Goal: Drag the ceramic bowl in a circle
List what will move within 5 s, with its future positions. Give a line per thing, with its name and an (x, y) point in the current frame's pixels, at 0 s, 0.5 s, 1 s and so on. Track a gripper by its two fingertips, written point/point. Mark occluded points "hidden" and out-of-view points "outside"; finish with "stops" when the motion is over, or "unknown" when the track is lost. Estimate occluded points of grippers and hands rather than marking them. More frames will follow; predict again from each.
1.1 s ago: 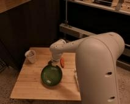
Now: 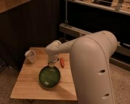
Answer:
green ceramic bowl: (50, 77) (54, 76) (55, 76) (61, 78) (67, 80) (72, 87) (65, 87) (60, 88) (54, 89) (51, 90) (49, 90)
white plastic bottle: hidden (80, 81) (80, 81) (81, 80) (81, 80) (83, 79) stops
robot's right gripper: (51, 65)/(51, 65) (54, 65)/(55, 64) (56, 65)/(56, 64) (62, 65)/(62, 64) (69, 68)/(70, 68) (72, 76)/(72, 75) (64, 75)/(64, 74) (56, 78)/(56, 77) (50, 76)/(50, 76) (47, 77)/(47, 76) (45, 78)/(44, 77)

